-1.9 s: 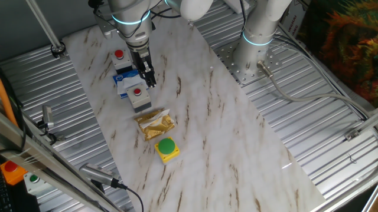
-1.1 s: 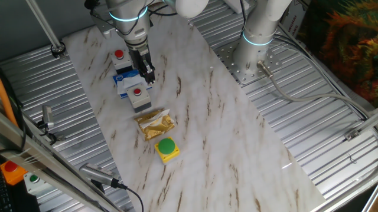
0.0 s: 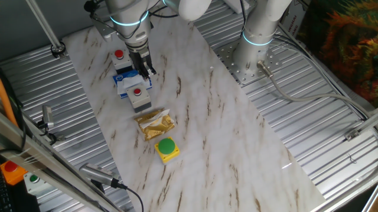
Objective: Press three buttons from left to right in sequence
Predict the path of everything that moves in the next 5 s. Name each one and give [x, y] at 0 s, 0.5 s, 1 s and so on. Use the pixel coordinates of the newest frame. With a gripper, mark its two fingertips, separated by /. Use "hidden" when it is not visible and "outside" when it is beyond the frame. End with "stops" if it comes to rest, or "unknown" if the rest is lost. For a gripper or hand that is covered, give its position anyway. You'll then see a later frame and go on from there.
gripper: [146, 78]/[146, 78] [146, 78]/[146, 78] [142, 69]/[142, 69] [127, 57]/[127, 57] [122, 52]/[122, 52] [120, 54]/[120, 54] [117, 50]/[117, 50] stops

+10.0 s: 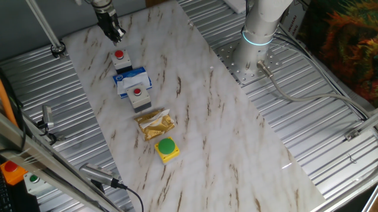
gripper: [117, 45]/[117, 45] [116, 49]/[116, 49] [116, 53]/[116, 53] [116, 52]/[116, 52] [117, 60]/[117, 60] [121, 83]/[121, 83] [126, 94]/[126, 94] [133, 90]/[133, 90] [138, 87]/[138, 87] [138, 88]/[138, 87] [142, 94]/[139, 87]

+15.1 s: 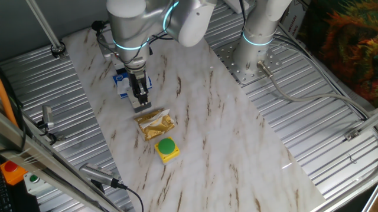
gripper: [142, 104]/[137, 93] [142, 103]/[137, 92] [144, 100]/[138, 89] [144, 100]/[139, 88] [145, 98]/[140, 87] [145, 97]/[140, 85] [144, 97]/[140, 86] [145, 97]/[140, 86] [144, 96]/[140, 87] [143, 93]/[142, 90] [148, 99]/[148, 99]

